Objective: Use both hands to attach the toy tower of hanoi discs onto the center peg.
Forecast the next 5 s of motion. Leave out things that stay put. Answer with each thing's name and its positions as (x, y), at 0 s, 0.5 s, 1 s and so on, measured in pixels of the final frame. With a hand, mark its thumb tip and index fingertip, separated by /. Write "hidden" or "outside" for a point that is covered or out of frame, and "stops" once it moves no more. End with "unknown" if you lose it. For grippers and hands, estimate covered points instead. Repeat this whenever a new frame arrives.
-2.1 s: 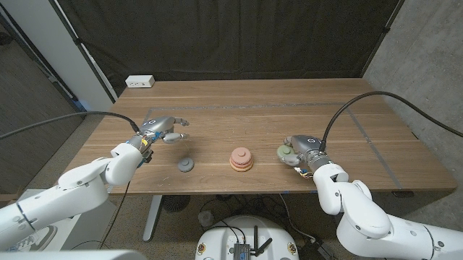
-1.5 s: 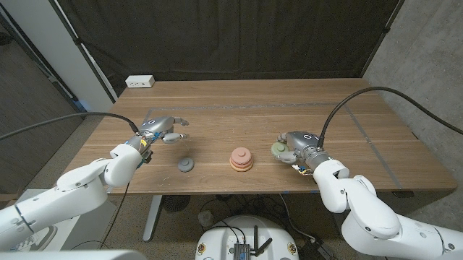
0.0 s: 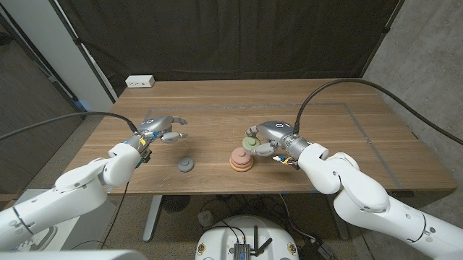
green toy disc: (251, 143) (243, 143) (239, 144) (238, 146) (239, 148) (239, 150) stops
right robot hand: (250, 152)/(247, 134) (244, 151)/(240, 134) (239, 152)/(235, 135) (239, 154)/(234, 137) (239, 156)/(234, 139) (239, 158)/(235, 141) (239, 160)/(236, 143) stops

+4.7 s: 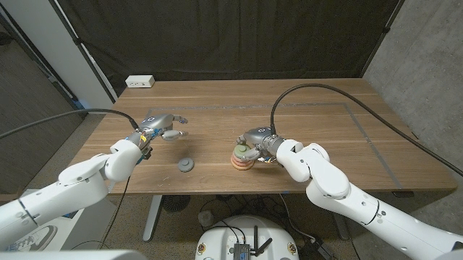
left robot hand: (187, 134)/(187, 121) (187, 133)/(187, 121) (187, 134)/(187, 122) (186, 133)/(187, 121) (187, 132)/(187, 119) (188, 130)/(187, 117) (190, 130)/(189, 116) (190, 132)/(189, 117) (188, 138)/(188, 121) (185, 143)/(188, 125) (181, 149)/(187, 130)
right robot hand: (242, 159)/(238, 143) (242, 158)/(239, 142) (241, 158)/(237, 142) (243, 156)/(239, 139) (252, 152)/(249, 135) (262, 147)/(260, 131) (273, 144)/(273, 129) (281, 146)/(284, 129) stops

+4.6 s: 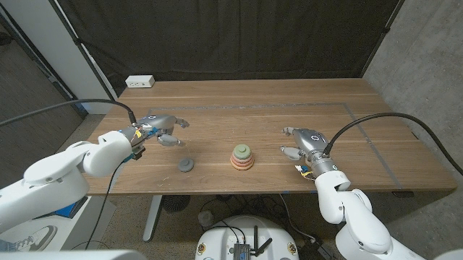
left robot hand: (184, 144)/(188, 126) (180, 150)/(187, 131) (176, 156)/(185, 137) (173, 162)/(185, 142) (175, 166)/(186, 146) (178, 170)/(188, 149) (180, 173)/(190, 153) (182, 176)/(191, 156) (181, 175)/(190, 157) stops

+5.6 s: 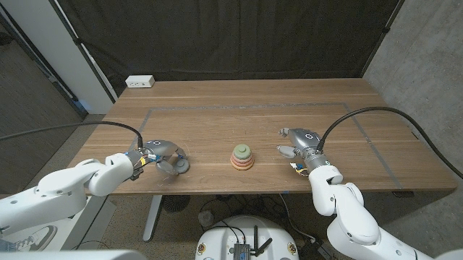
blue-gray toy disc: (181, 165) (182, 157) (181, 151) (181, 145) (182, 138) (189, 135) (198, 133) (207, 133) (216, 135) (224, 136) (232, 138)
left robot hand: (177, 173)/(185, 158) (178, 165)/(186, 151) (177, 158)/(186, 145) (176, 151)/(185, 138) (176, 145)/(186, 132) (182, 141)/(193, 129) (191, 139)/(203, 127) (201, 139)/(213, 127) (210, 141)/(222, 129) (218, 142)/(230, 130) (225, 144)/(238, 132)
right robot hand: (277, 148)/(280, 133) (277, 147)/(279, 132) (277, 147)/(279, 132) (277, 147)/(279, 131) (277, 146)/(279, 131) (278, 145)/(280, 131) (279, 146)/(282, 131) (280, 146)/(283, 131) (282, 146)/(286, 132) (284, 147)/(288, 132) (285, 147)/(290, 131)

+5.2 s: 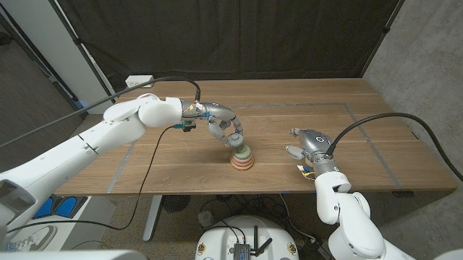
blue-gray toy disc: (235, 139) (240, 143) (242, 145) stops
left robot hand: (229, 145)/(241, 134) (233, 148)/(246, 136) (235, 150)/(248, 138) (236, 151)/(249, 140) (236, 153)/(248, 141) (236, 154)/(248, 142) (235, 154)/(248, 141) (234, 152)/(248, 139) (233, 152)/(248, 138) (231, 149)/(244, 134) (226, 142)/(237, 127)

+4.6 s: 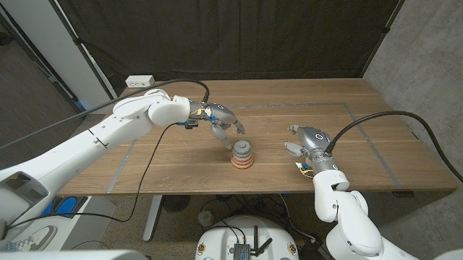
left robot hand: (230, 148)/(243, 133) (225, 141)/(235, 126) (218, 137)/(225, 121) (208, 134)/(214, 119) (204, 137)/(205, 121) (199, 138)/(198, 122) (195, 141)/(195, 124) (193, 142)/(192, 125) stops
right robot hand: (285, 143)/(289, 129) (285, 142)/(289, 129) (289, 142)/(292, 128) (290, 141)/(292, 127) (291, 143)/(293, 129) (292, 145)/(294, 131) (294, 149)/(296, 133) (297, 151)/(300, 134) (300, 154)/(304, 136) (302, 156)/(308, 140) (305, 158)/(312, 144)

